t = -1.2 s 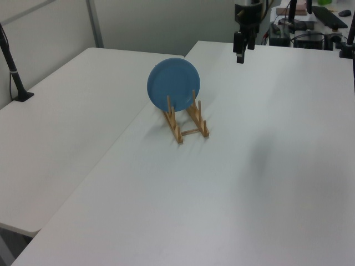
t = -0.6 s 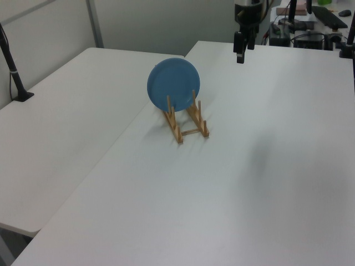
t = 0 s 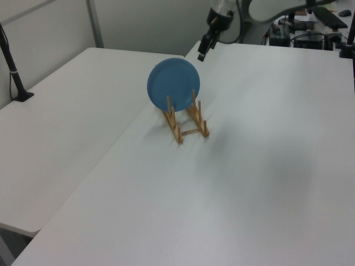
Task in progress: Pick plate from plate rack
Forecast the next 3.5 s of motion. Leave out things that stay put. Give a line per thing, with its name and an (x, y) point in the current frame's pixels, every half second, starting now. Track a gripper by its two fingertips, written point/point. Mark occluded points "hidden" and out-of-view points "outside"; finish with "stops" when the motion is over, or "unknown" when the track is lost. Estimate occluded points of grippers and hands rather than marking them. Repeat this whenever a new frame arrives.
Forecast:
blue plate: (174, 85) (174, 85) (167, 78) (168, 68) (174, 61) (202, 73) (248, 96) (272, 120)
gripper: (211, 48)/(202, 59) (193, 59)/(187, 66) (188, 60)/(188, 61) (189, 56)/(188, 57) (192, 42)/(192, 43) (217, 54)/(217, 55) (250, 77)/(250, 77) (262, 103)/(263, 104)

